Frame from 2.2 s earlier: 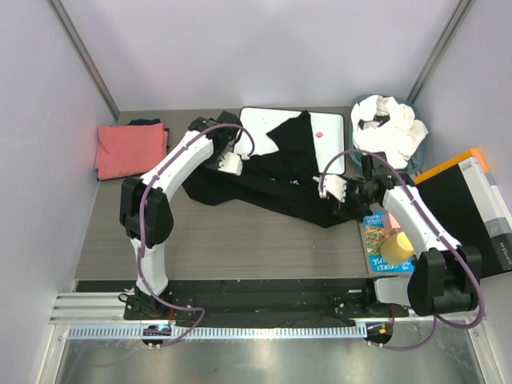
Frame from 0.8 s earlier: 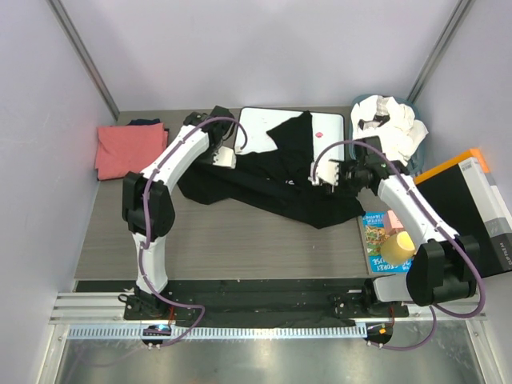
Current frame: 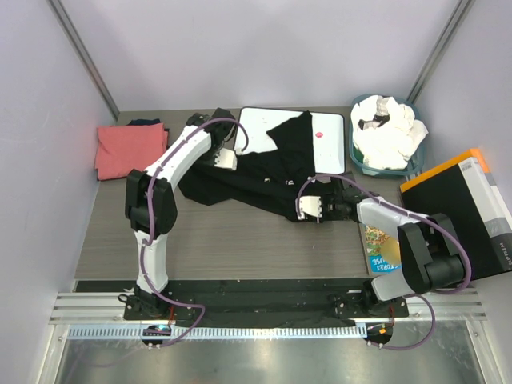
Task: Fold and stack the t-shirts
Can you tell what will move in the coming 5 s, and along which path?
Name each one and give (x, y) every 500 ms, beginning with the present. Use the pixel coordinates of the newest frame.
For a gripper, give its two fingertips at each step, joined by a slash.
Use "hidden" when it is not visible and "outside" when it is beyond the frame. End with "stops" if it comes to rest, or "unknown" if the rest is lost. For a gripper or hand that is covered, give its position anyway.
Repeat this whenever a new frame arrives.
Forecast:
black t-shirt with floral print: (272, 176) (270, 174) (271, 175) (271, 174) (270, 174) (270, 173) (270, 173) (268, 167) (262, 150) (262, 115) (258, 112)
robot's left gripper: (182, 158)/(182, 158) (178, 159)/(178, 159) (178, 159)/(178, 159) (178, 160)/(178, 160) (179, 159)/(179, 159) (180, 155)/(180, 155) (182, 154)/(182, 154) (183, 148)/(183, 148) (179, 93)/(179, 93) (156, 70)/(156, 70) (101, 57)/(101, 57)
robot's right gripper: (325, 211)/(325, 210) (328, 180)/(328, 180) (327, 182)/(327, 181) (329, 156)/(331, 141) (338, 172)/(340, 161) (333, 180)/(336, 168) (331, 158)/(331, 158) (332, 154)/(332, 154) (348, 91)/(348, 91) (384, 60)/(384, 60) (425, 35)/(425, 35)

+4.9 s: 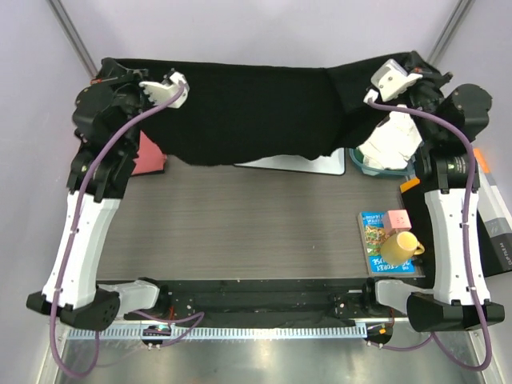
black t-shirt with floral print: (260, 110) (254, 117) (262, 71) (268, 93) (263, 157) (260, 180) (260, 183) (260, 183) (259, 180) (258, 177) (260, 175)
robot's left gripper: (107, 63)/(107, 63) (118, 56)/(118, 56) outside (77, 37)/(77, 37) (146, 195)/(146, 195) (143, 227)/(143, 227) (142, 233)/(142, 233) (142, 238)/(142, 238) (148, 229)/(148, 229) (149, 216)/(149, 216) (149, 202)/(149, 203)
robot's right gripper: (415, 50)/(415, 50) (412, 13)/(412, 13) outside (423, 12)/(423, 12) (362, 197)/(362, 197) (365, 223)/(365, 223) (368, 234)/(368, 234) (365, 226)/(365, 226) (359, 199)/(359, 199) (354, 180)/(354, 180) (350, 166)/(350, 166)

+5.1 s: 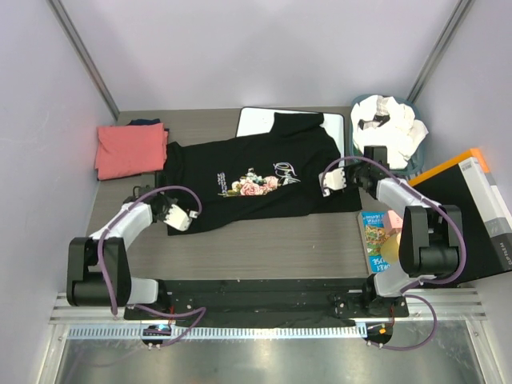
robot's left gripper: (149, 201)/(148, 202) (149, 181)/(148, 182) (171, 178)/(170, 179) (182, 188)/(181, 189) (182, 197)/(181, 198) (181, 199)/(180, 202) (180, 196)/(179, 200) (182, 197)/(181, 200) (180, 196)/(180, 196) (175, 191)/(175, 191) (171, 178)/(171, 178)
robot's right gripper: (350, 169)/(349, 166) (352, 164)/(355, 145) (347, 174)/(350, 157) (345, 174)/(348, 159) (346, 173)/(349, 159) (346, 172)/(350, 157) (345, 169)/(349, 154) (345, 168)/(348, 154) (345, 168)/(349, 154) (344, 168)/(349, 150) (340, 165)/(345, 147)

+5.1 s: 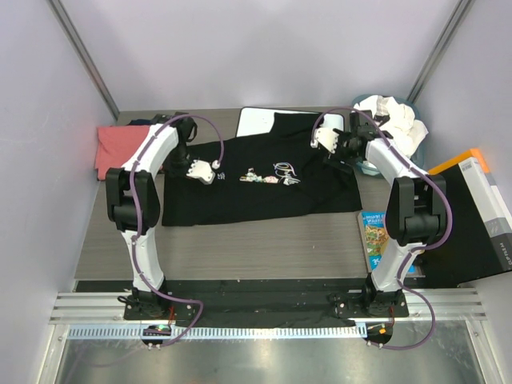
robot's left gripper: (171, 178)/(171, 178) (170, 177)/(170, 177) (169, 177)/(169, 177) (165, 178)/(165, 178) (162, 180)/(162, 180) (162, 179)/(162, 179) (161, 170)/(161, 170) (152, 203)/(152, 203) (148, 223)/(148, 223) (152, 224)/(152, 224) (153, 223)/(153, 223)
robot's right gripper: (340, 166)/(345, 148) (337, 176)/(340, 158) (337, 171)/(337, 168) (336, 165)/(337, 165) (332, 154)/(332, 153) (329, 142)/(329, 142) (337, 141)/(337, 140) (347, 172)/(347, 172) (345, 172)/(345, 172) (337, 155)/(337, 155) (330, 154)/(330, 154)

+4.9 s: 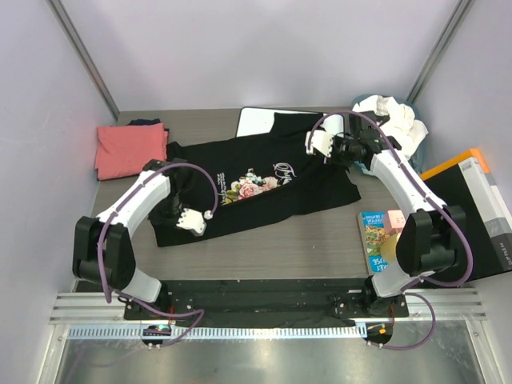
robot's left gripper: (153, 225)/(153, 225) (152, 221)/(152, 221) (153, 207)/(150, 219) (159, 198)/(156, 210) (174, 198)/(171, 209) (182, 204)/(180, 214) (183, 209)/(181, 217) (182, 215)/(182, 215) (181, 214)/(181, 214) (181, 210)/(181, 210) (180, 202)/(180, 202)
robot's right gripper: (332, 155)/(332, 154) (326, 153)/(326, 153) (330, 163)/(335, 147) (337, 183)/(339, 169) (335, 183)/(337, 169) (334, 180)/(336, 166) (334, 178)/(336, 164) (329, 181)/(330, 165) (302, 173)/(302, 157) (296, 173)/(296, 163) (295, 165)/(295, 165)

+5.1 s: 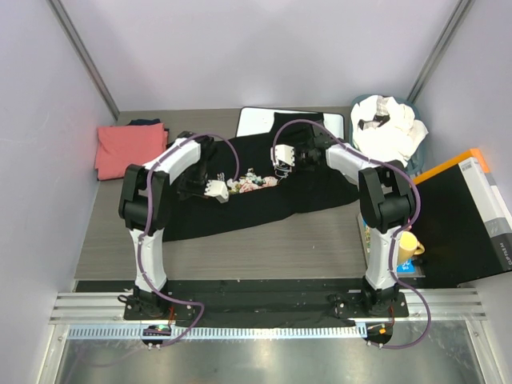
black t-shirt with floral print: (258, 176) (258, 173) (258, 172) (258, 173) (258, 173) (258, 173) (258, 173) (258, 177) (257, 182) (256, 187) (256, 187)
robot's left gripper: (180, 201)/(180, 201) (179, 193)/(179, 193) (176, 185)/(176, 186) (175, 185)/(175, 186) (171, 212)/(171, 212) (171, 219)/(171, 219) (169, 220)/(169, 220) (167, 221)/(167, 221) (158, 229)/(158, 229) (159, 229)/(158, 231) (165, 186)/(165, 191)
robot's right gripper: (295, 164)/(295, 164) (301, 149)/(301, 149) (304, 156)/(305, 151) (318, 166)/(320, 149) (342, 196)/(343, 187) (339, 197)/(340, 191) (341, 194)/(342, 184) (339, 185)/(339, 185) (348, 199)/(348, 199) (351, 212)/(354, 199) (326, 198)/(324, 184)

